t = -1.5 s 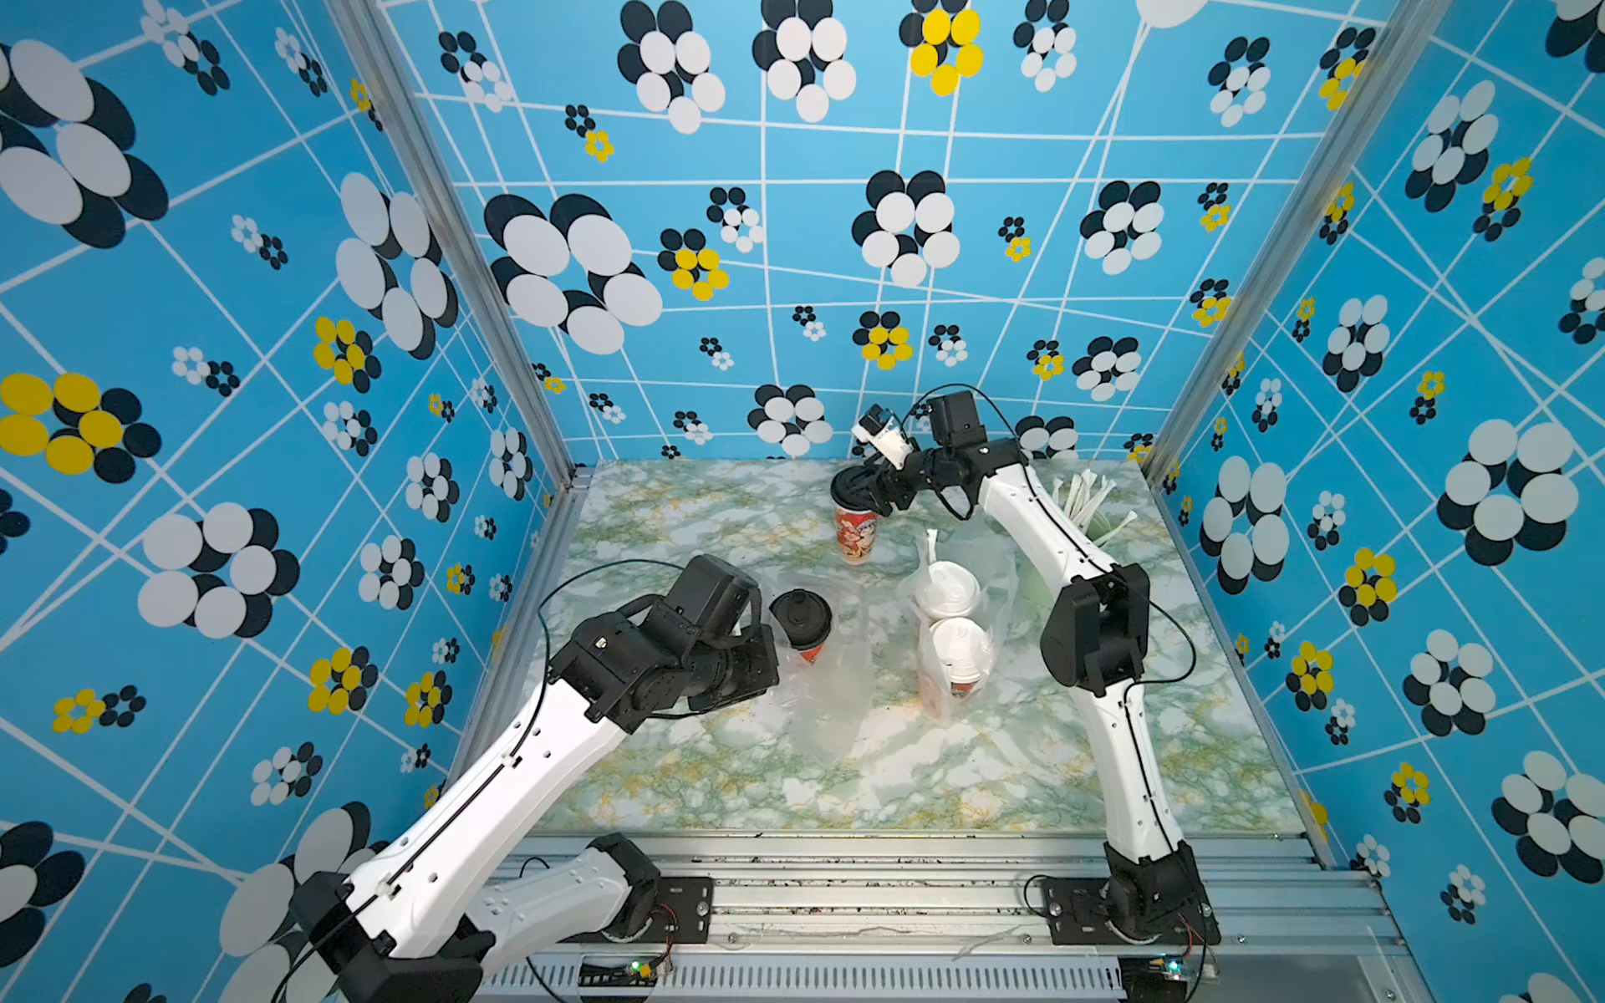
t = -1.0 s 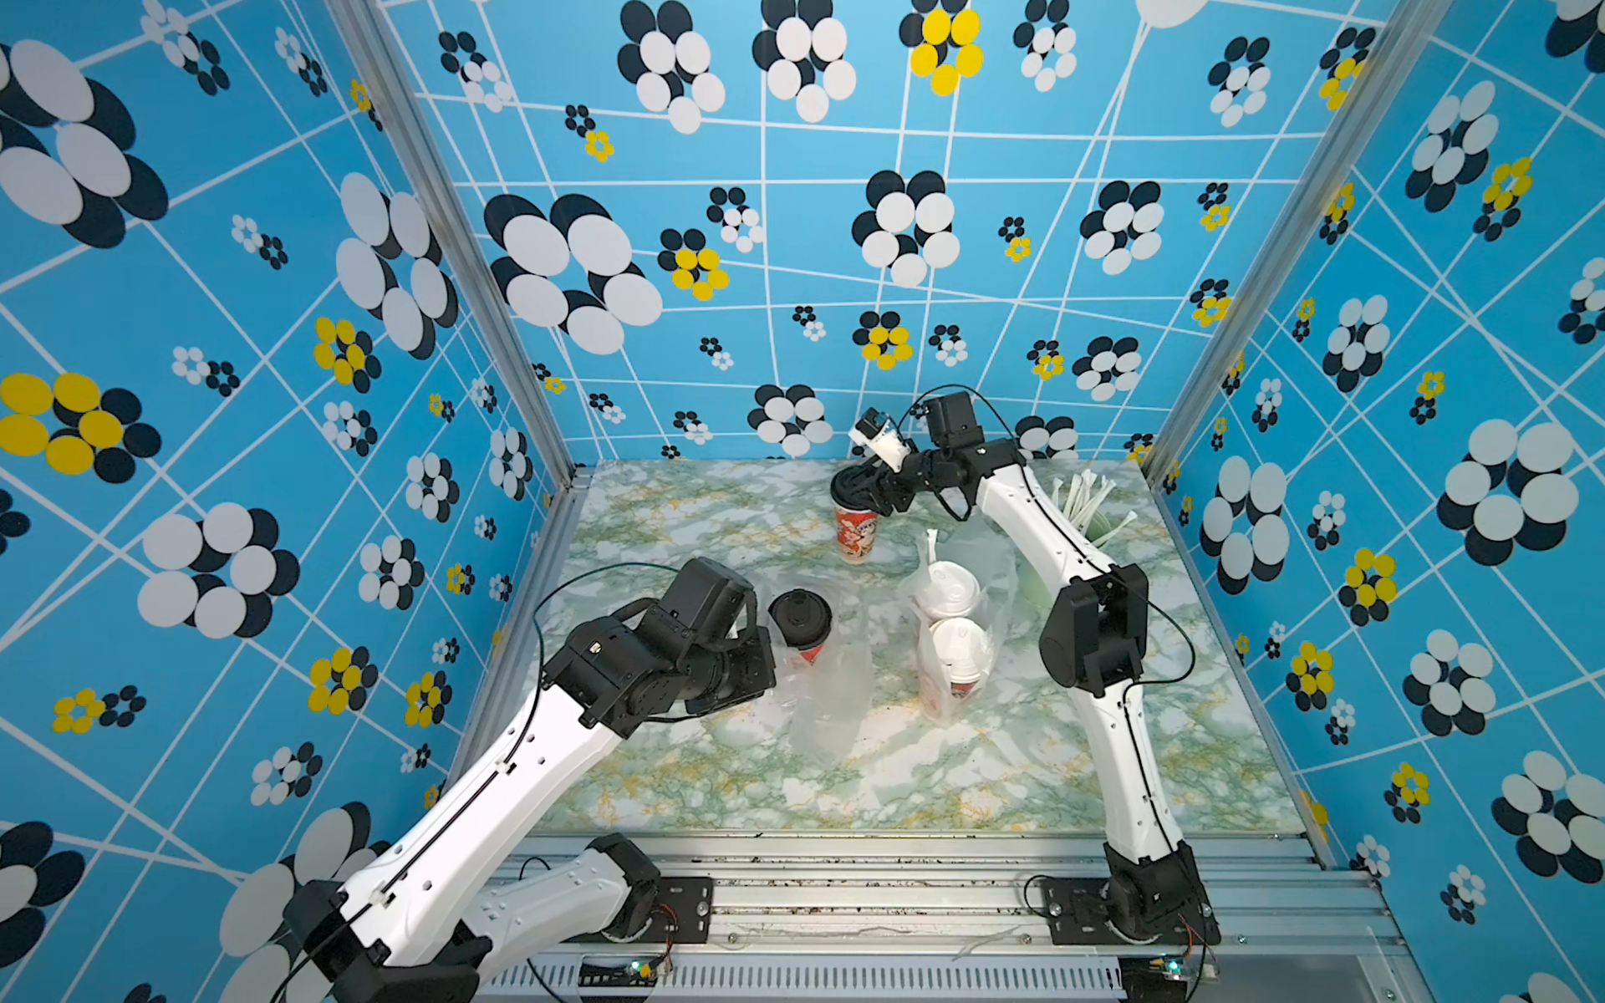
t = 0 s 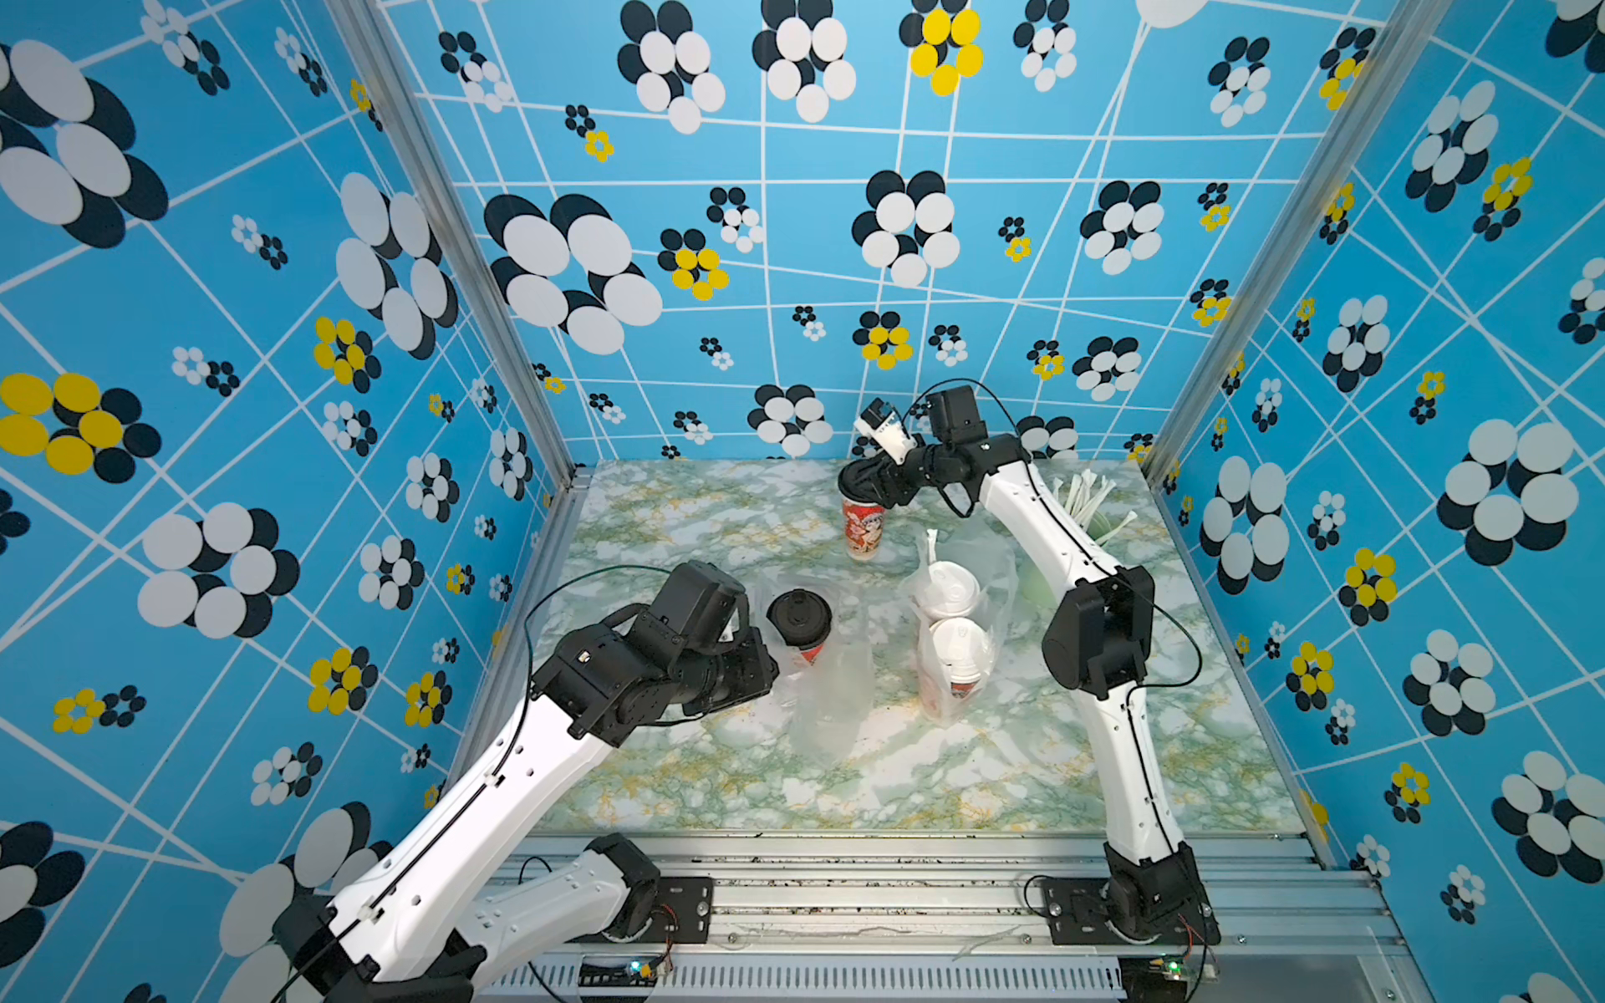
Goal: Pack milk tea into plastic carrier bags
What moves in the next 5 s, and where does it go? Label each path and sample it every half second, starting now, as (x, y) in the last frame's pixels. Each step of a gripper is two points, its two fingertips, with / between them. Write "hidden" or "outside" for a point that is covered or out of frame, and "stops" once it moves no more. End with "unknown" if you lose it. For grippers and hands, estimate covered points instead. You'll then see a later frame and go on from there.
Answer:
red milk tea cup with black lid: (863, 509) (855, 507) (848, 506) (840, 504) (831, 575) (821, 646) (815, 688) (811, 702) stops
robot's right gripper: (853, 486)/(873, 463) (871, 438)/(899, 418) (874, 412)/(912, 389) (829, 478)/(873, 447) (800, 588)/(842, 556) (805, 628)/(846, 599) (794, 665)/(834, 640) (794, 676)/(834, 653) (794, 682)/(834, 659) (801, 689)/(835, 667) (787, 694)/(837, 659)

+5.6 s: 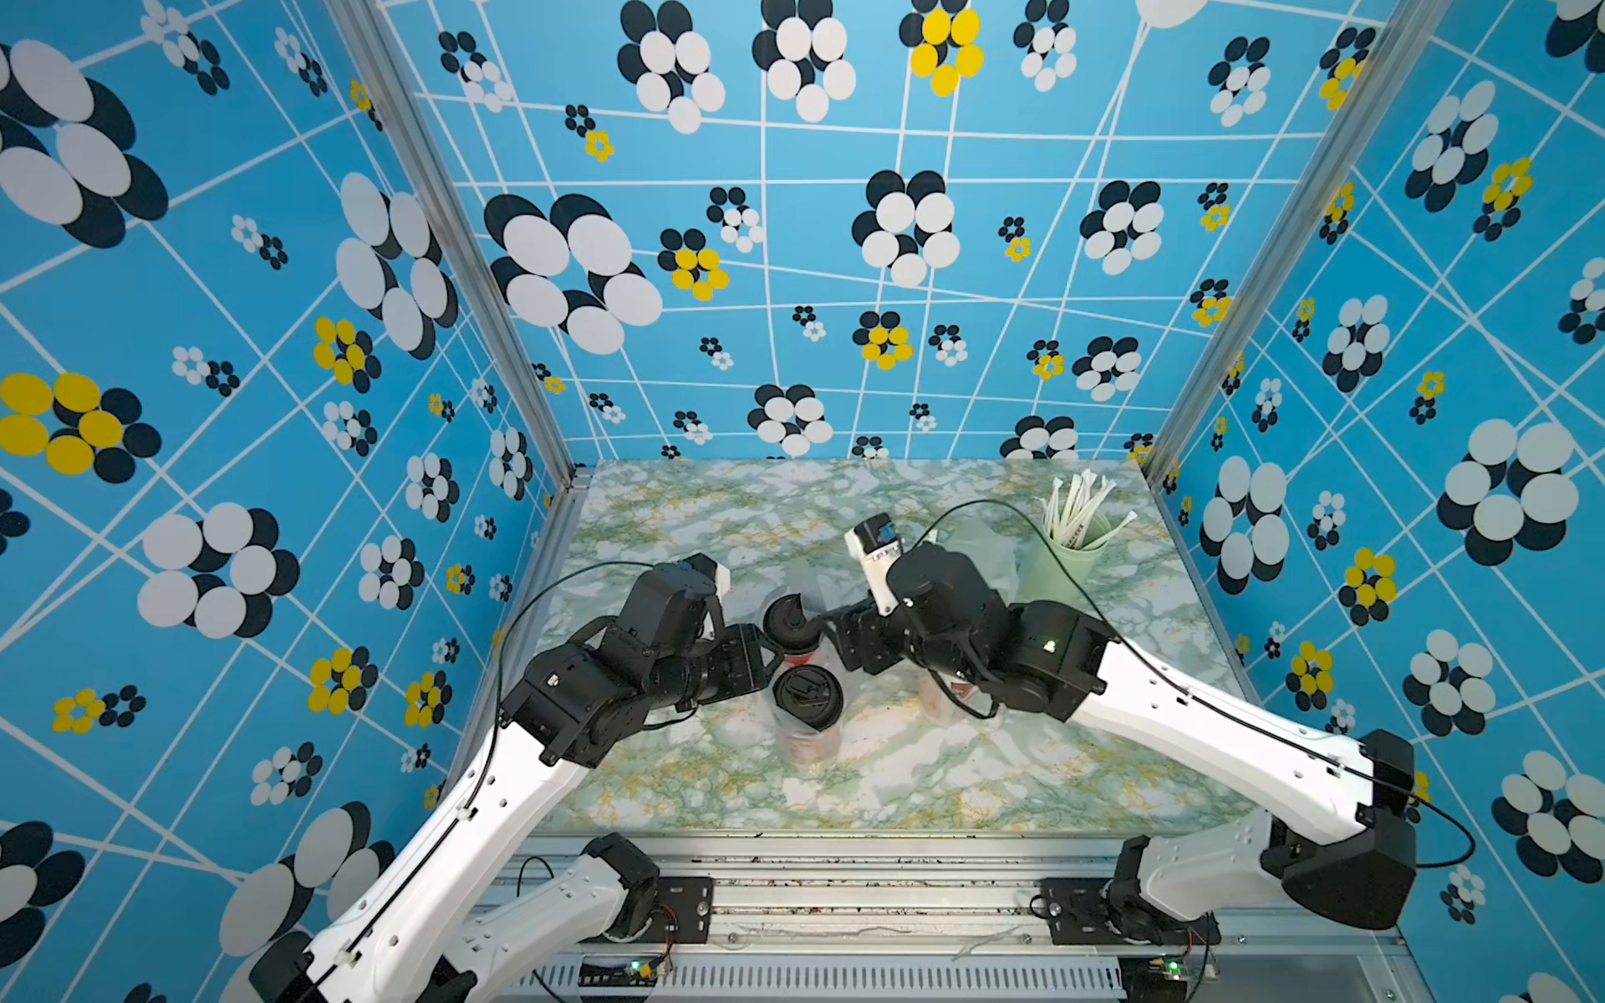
white wrapped straw: (1058, 534) hidden hidden hidden (1055, 529) (1039, 504) (996, 492) (849, 533) (781, 548) (775, 561) (775, 585)
robot's left gripper: (758, 662)/(785, 653) (746, 645)/(772, 636) (752, 629)/(770, 624) (748, 625)/(765, 620) (744, 628)/(761, 624) (743, 629)/(760, 624) (747, 617)/(777, 612) (754, 590)/(759, 590) (751, 580)/(751, 580) stops
robot's right gripper: (821, 620)/(868, 596) (955, 534)/(997, 531) (1066, 499)/(1099, 504) (1048, 492)/(1066, 493) (1052, 497)/(1056, 498) (1095, 446)/(1097, 446) (1018, 439)/(1019, 439) (837, 481)/(838, 481) (779, 495)/(780, 495) (763, 512)/(764, 511) (755, 543)/(755, 542)

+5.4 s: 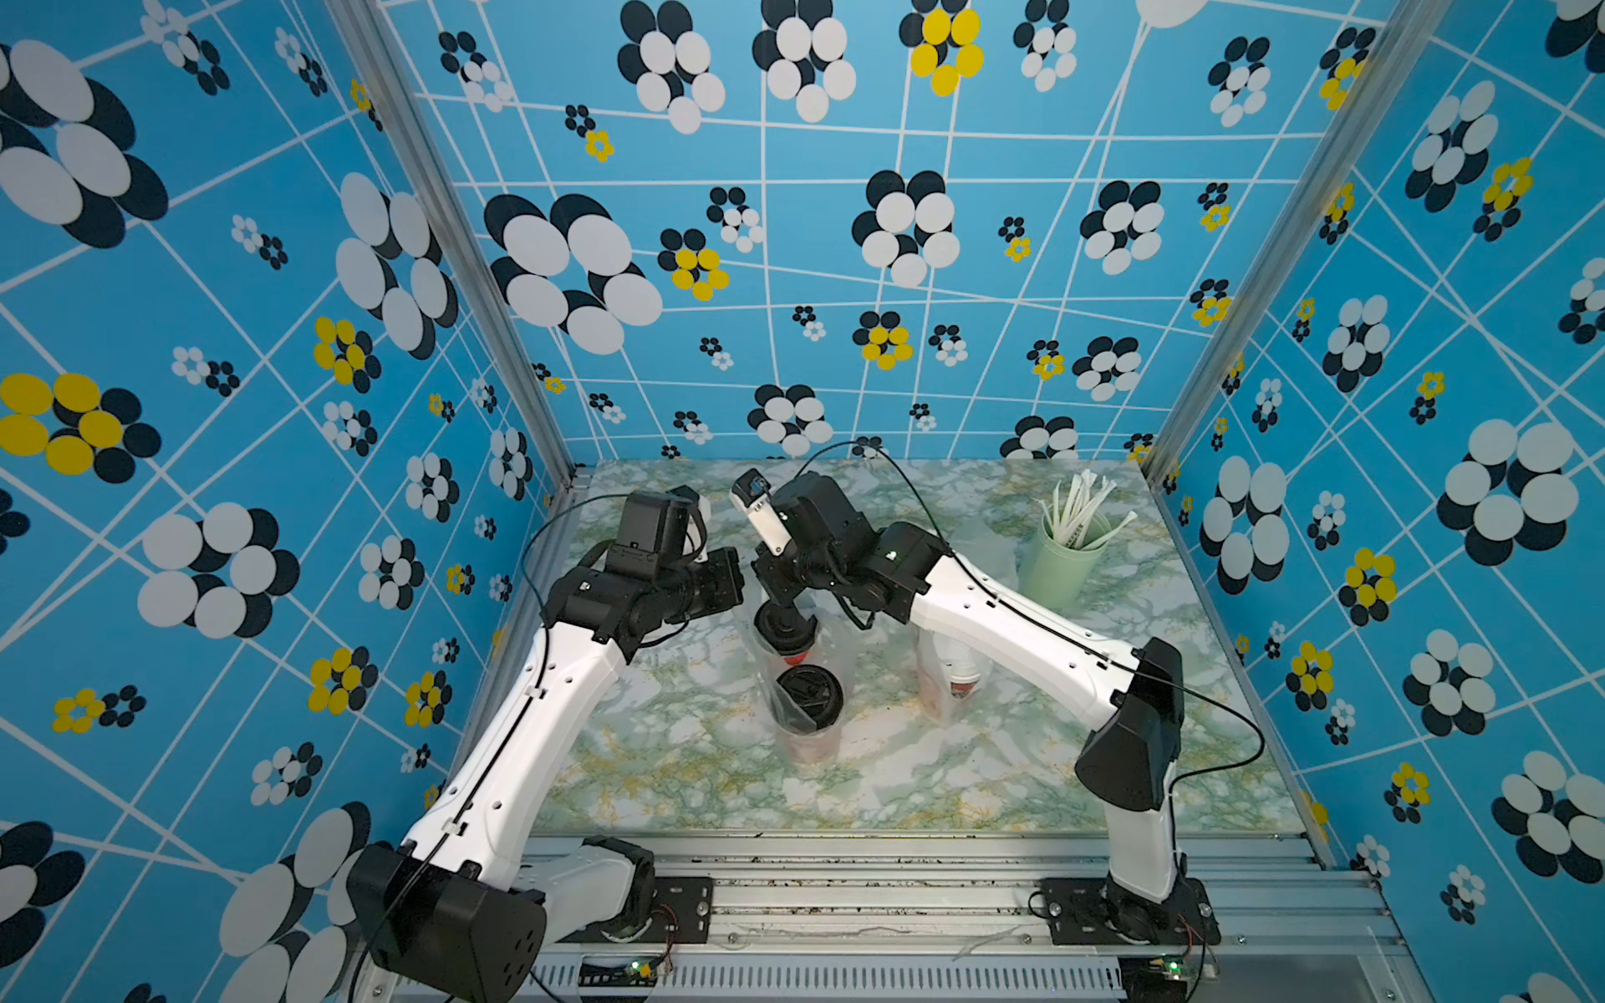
white wrapped straw: (1091, 549) (1091, 549) hidden (1091, 549) (1088, 549) (1090, 545) (1101, 534) (1119, 524) (1078, 469) (899, 569) (845, 653)
robot's left gripper: (743, 579)/(743, 579) (743, 583)/(747, 582) (724, 593)/(756, 582) (749, 648)/(784, 639) (749, 664)/(782, 655) (748, 664)/(781, 655) (741, 669)/(774, 659) (741, 674)/(774, 665) (752, 692)/(783, 685) (780, 708)/(781, 707) (778, 716)/(778, 716)
robot's right gripper: (759, 552)/(760, 551) (752, 591)/(768, 576) (808, 512)/(836, 496) (1018, 513)/(1048, 514) (1113, 534)/(1135, 542) (1112, 527)/(1114, 528) (1157, 483)/(1158, 483) (1181, 469)/(1182, 469) (1130, 428)/(1131, 428) (912, 530)/(913, 530) (831, 620)/(832, 620)

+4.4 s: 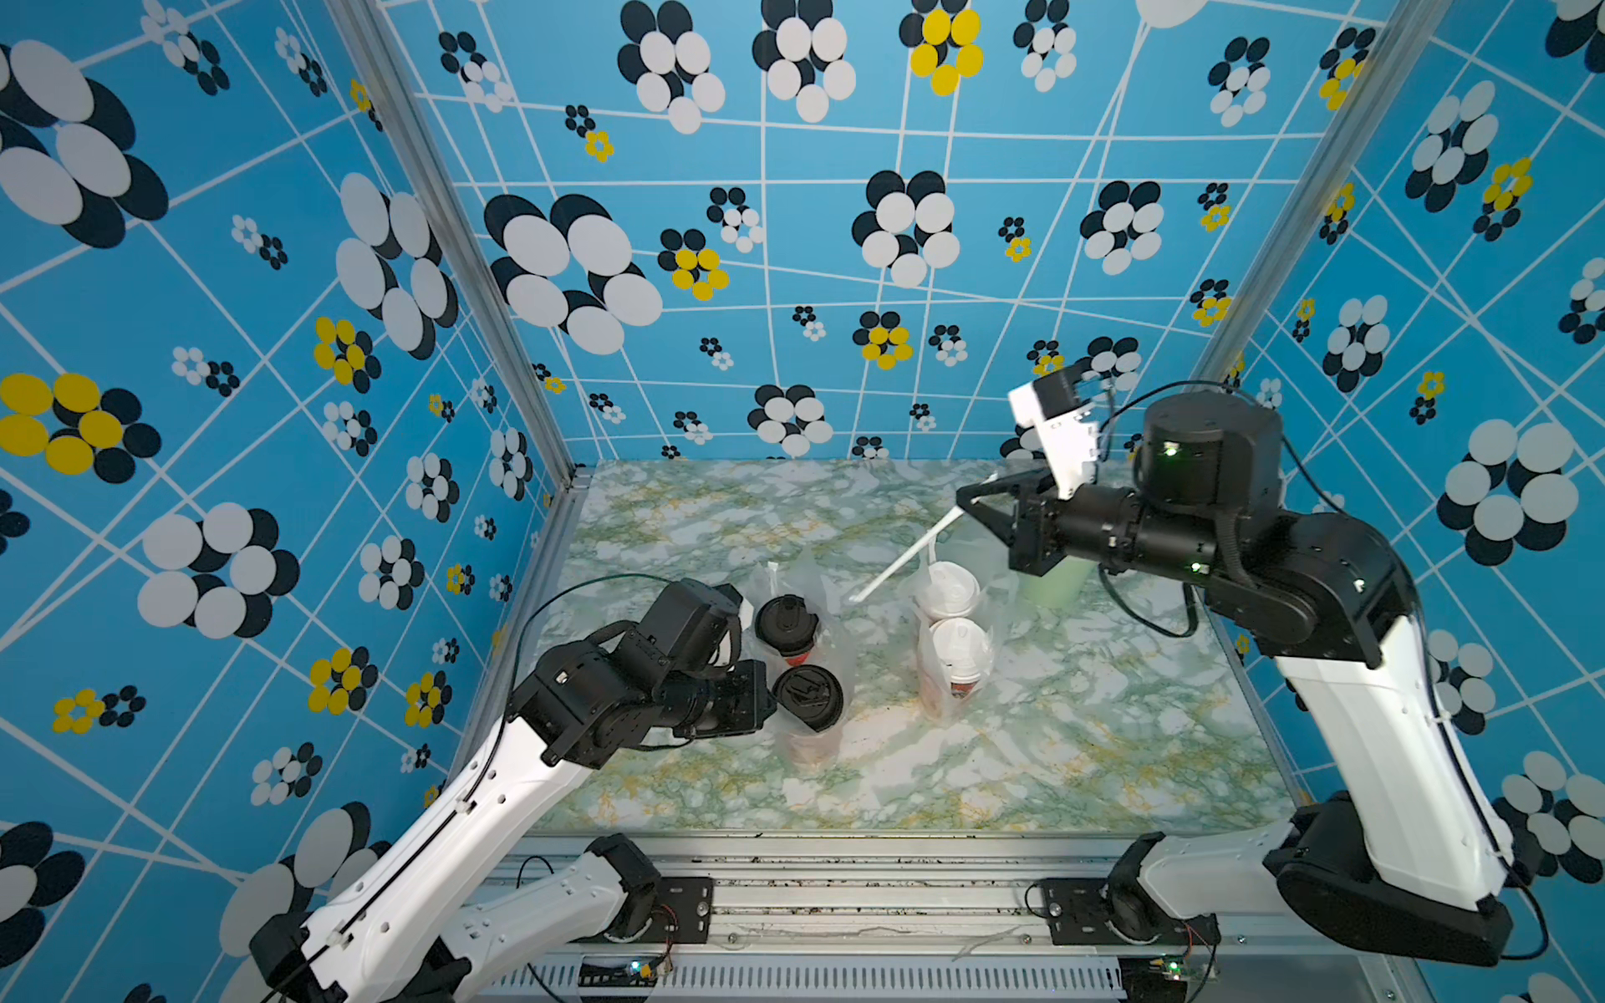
white wrapped straw: (910, 552) (855, 636) (824, 686) (823, 681) (821, 684) (816, 713) hidden (807, 740) stops
robot's left gripper: (777, 706)/(782, 705) (778, 713)/(778, 713) (780, 726)/(780, 726) (781, 728)/(781, 728) (780, 728)/(780, 728) (781, 726)/(781, 726) (782, 725)/(782, 725) (752, 700)/(784, 695) (663, 629)/(725, 608) (615, 640)/(678, 620) (627, 609)/(686, 603)
robot's right gripper: (956, 498)/(957, 498) (838, 610)/(838, 609) (826, 630)/(827, 629) (827, 625)/(827, 625) (820, 628)/(820, 627) (804, 680)/(805, 679) (794, 731)/(794, 730) (798, 719)/(809, 688) (986, 546)/(1043, 527) (1095, 632)/(1164, 647) (1068, 603)/(1127, 615)

